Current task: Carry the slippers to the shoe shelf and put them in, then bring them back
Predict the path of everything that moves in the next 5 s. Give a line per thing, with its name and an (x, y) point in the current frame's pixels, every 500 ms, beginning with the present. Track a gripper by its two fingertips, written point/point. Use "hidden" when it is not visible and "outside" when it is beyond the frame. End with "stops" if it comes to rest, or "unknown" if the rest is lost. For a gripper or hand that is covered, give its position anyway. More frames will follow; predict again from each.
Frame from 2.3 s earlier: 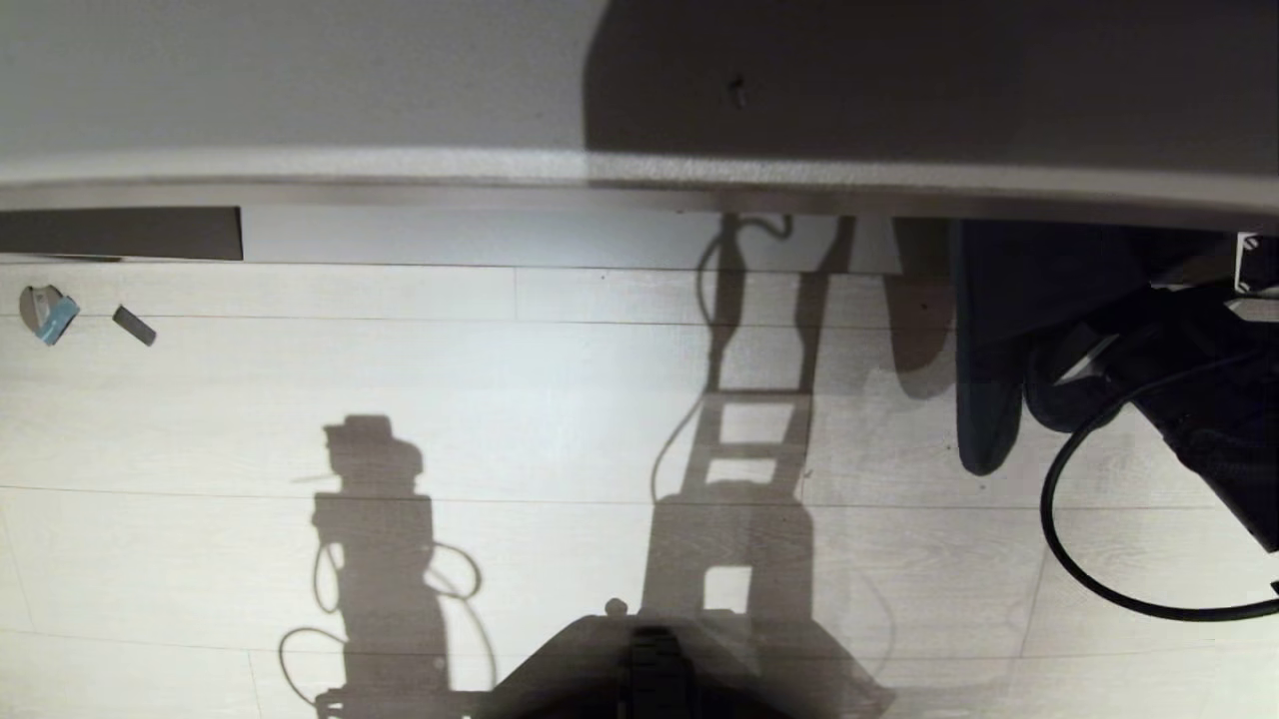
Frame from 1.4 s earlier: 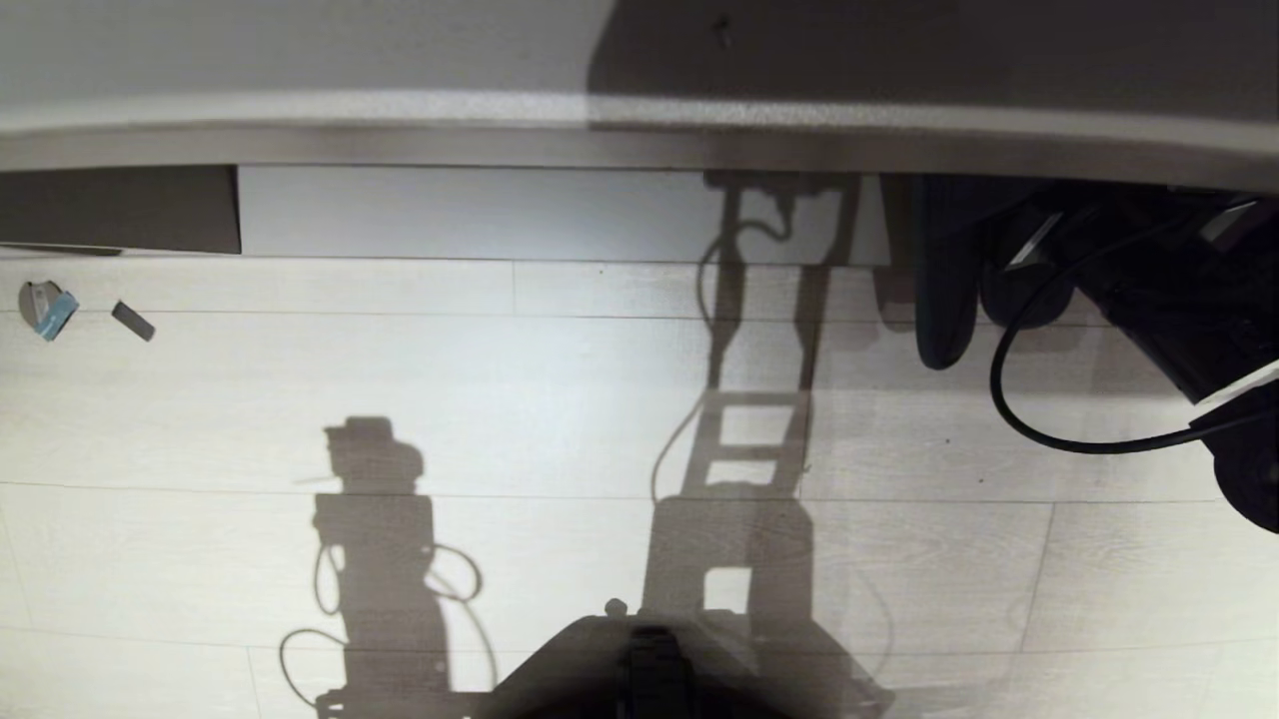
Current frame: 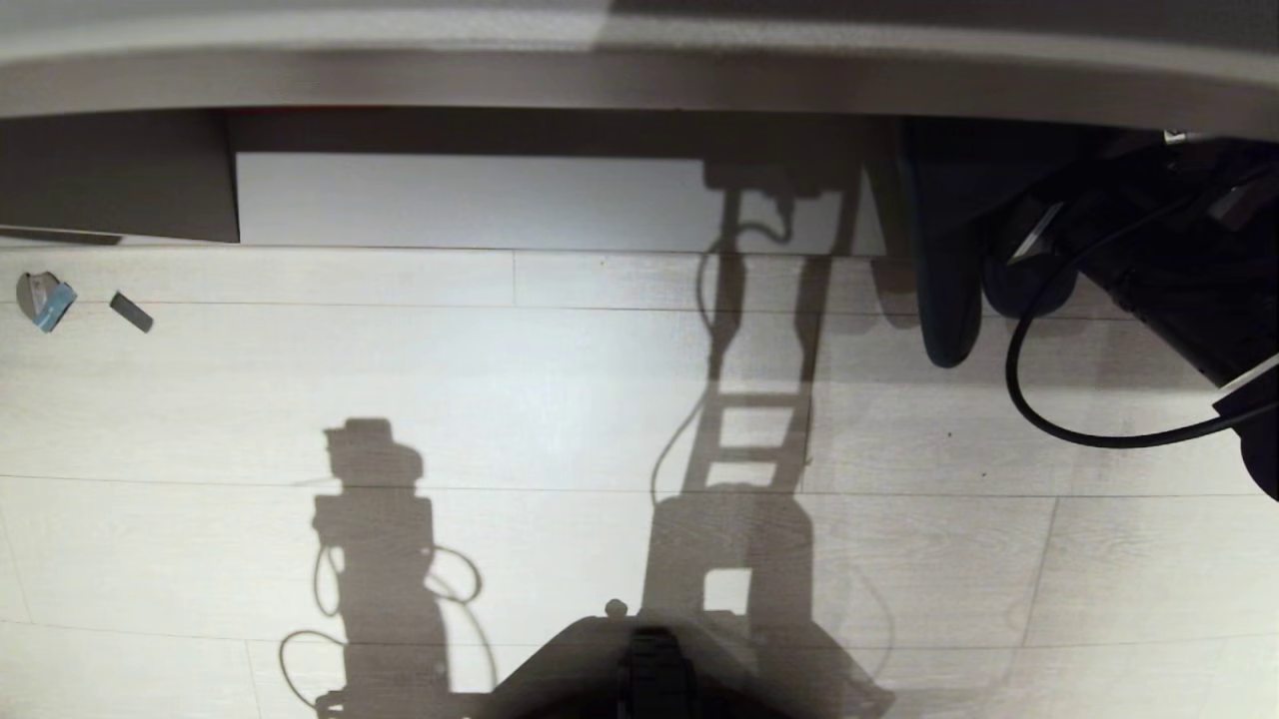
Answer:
dark navy slipper: (979, 170) (985, 155) (990, 140) (1004, 117) (1013, 100) (1015, 96) (967, 116) (948, 125) stops
dark navy slipper: (1073, 146) (1081, 133) (1089, 119) (1105, 97) (1112, 83) (1113, 80) (1115, 86) (1106, 86) stops
robot's right gripper: (990, 134)/(994, 133) (1007, 113)/(1011, 112) (1016, 102)/(1020, 101) (1041, 76)/(1045, 75) (1060, 39)/(1065, 38) (1072, 46)/(1076, 46) (1032, 51)/(1102, 48) (1007, 70)/(1114, 65) (989, 118)/(1109, 106) (972, 164)/(1091, 144) (950, 196)/(1061, 175)

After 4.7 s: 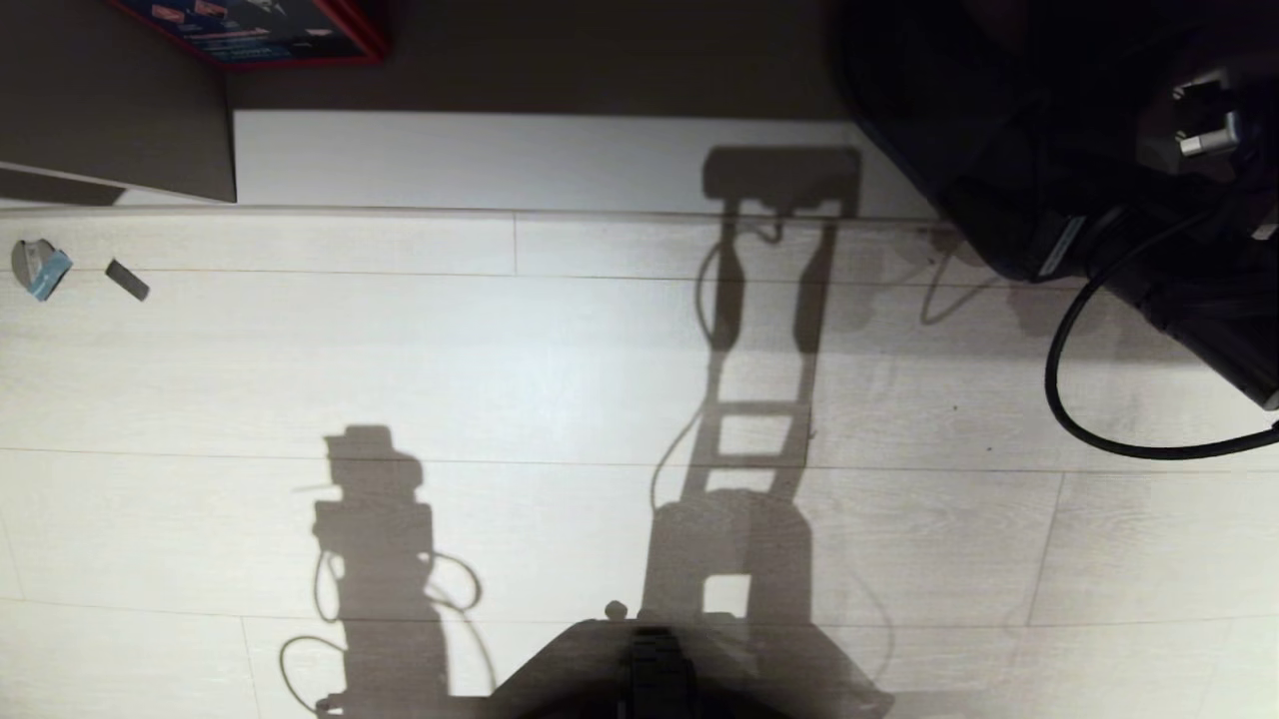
dark navy slipper: (947, 130) (947, 130) (947, 130) (947, 130) (947, 130) (944, 133) (933, 142) (923, 151) (894, 188) (855, 240) (826, 284)
dark navy slipper: (1103, 88) (1103, 88) (1103, 88) (1103, 88) (1103, 88) (1097, 92) (1079, 103) (1061, 114) (1016, 154) (957, 208) (909, 257)
robot's right gripper: (964, 179)/(1081, 158) (963, 208)/(1048, 190) (1085, 241)/(1088, 240) (1277, 318)/outside outside outside outside outside stops

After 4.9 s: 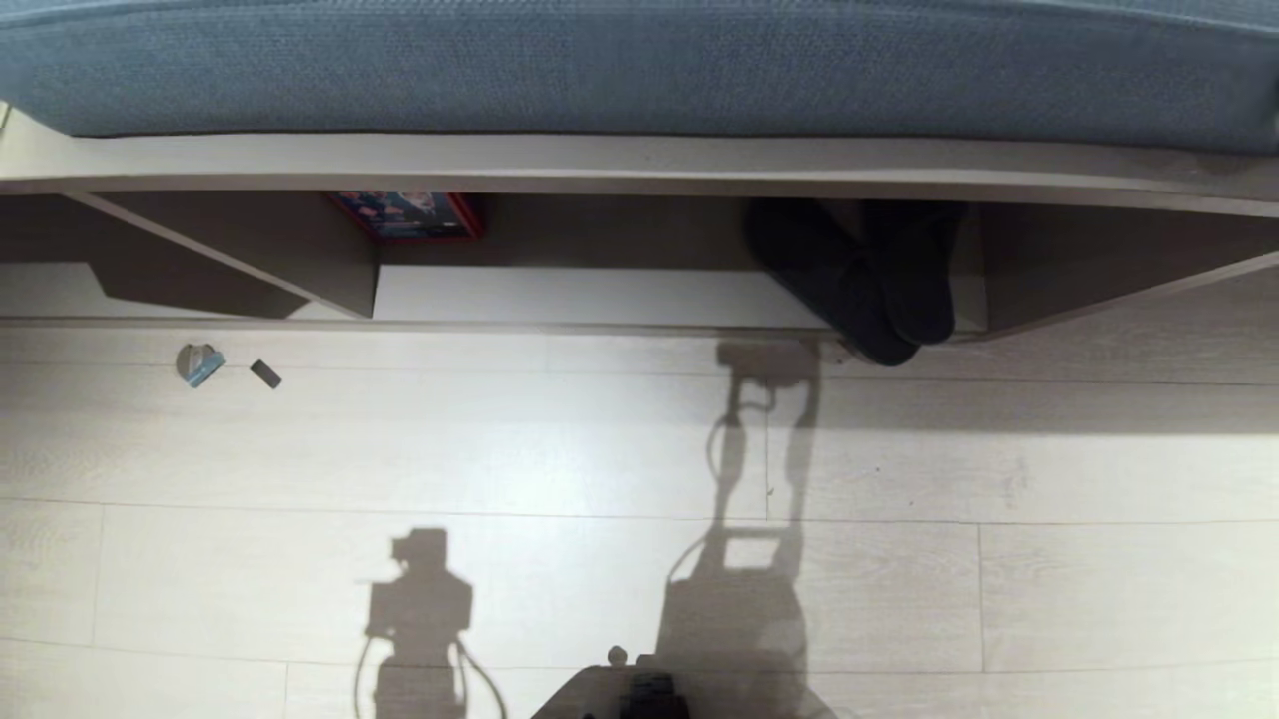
dark navy slipper: (829, 280) (808, 314) (791, 346) (779, 377) (770, 409) (762, 439) (756, 470) (752, 501) (747, 531) (746, 554) (745, 555)
dark navy slipper: (913, 252) (882, 290) (857, 324) (838, 356) (821, 389) (809, 418) (801, 449) (795, 480) (789, 511) (785, 534) (783, 537)

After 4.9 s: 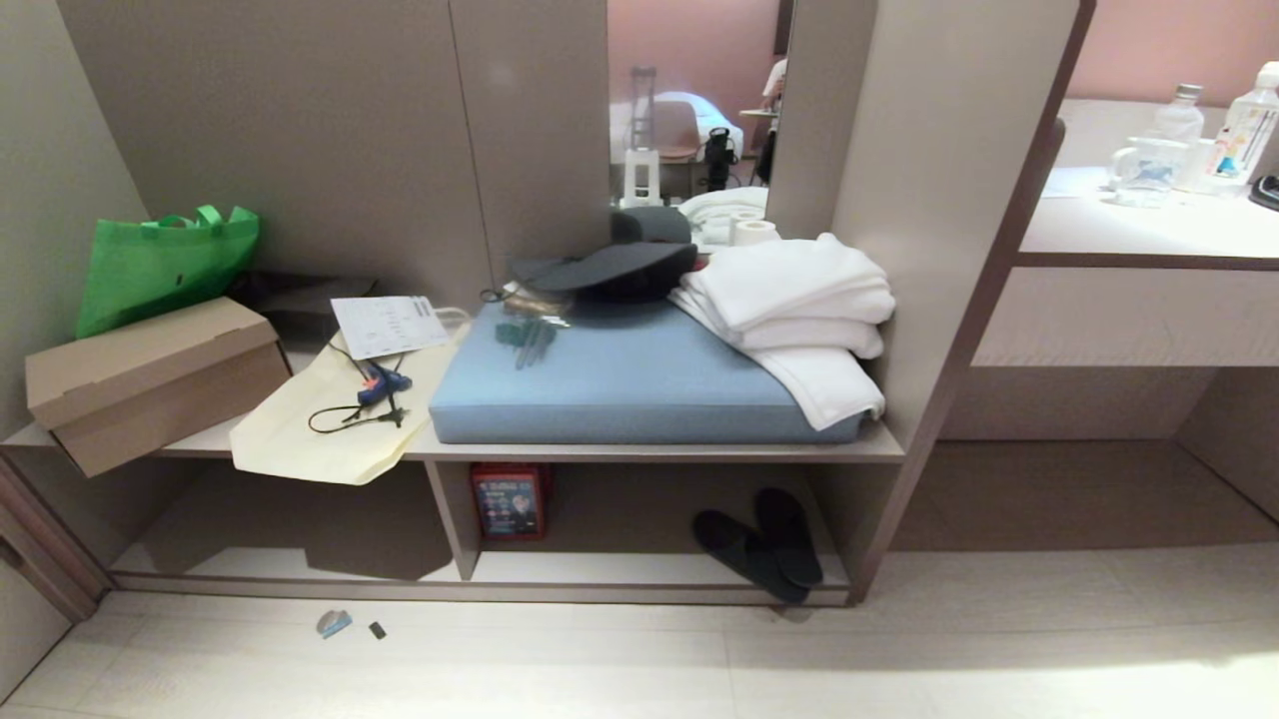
dark navy slipper: (747, 555) (726, 557) (715, 557) (715, 557) (717, 565) (722, 590) (723, 599) (724, 597) (725, 589) (728, 561) (730, 532)
dark navy slipper: (785, 537) (766, 539) (757, 539) (757, 539) (759, 546) (766, 570) (769, 579) (769, 577) (769, 567) (774, 539) (778, 510)

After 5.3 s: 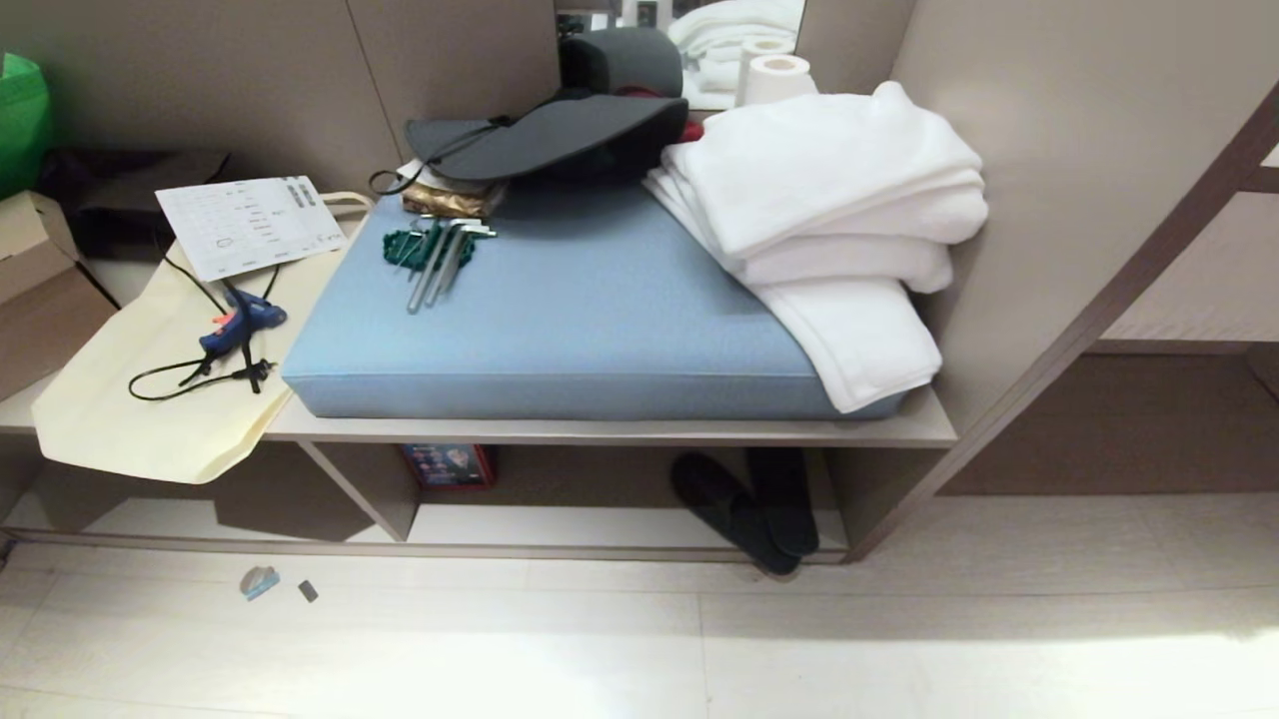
dark navy slipper: (731, 513) (736, 486) (742, 458) (749, 430) (759, 403) (772, 380) (788, 355) (809, 326) hidden hidden hidden
dark navy slipper: (781, 491) (790, 464) (800, 436) (812, 408) (829, 381) (849, 355) (874, 328) hidden hidden hidden hidden

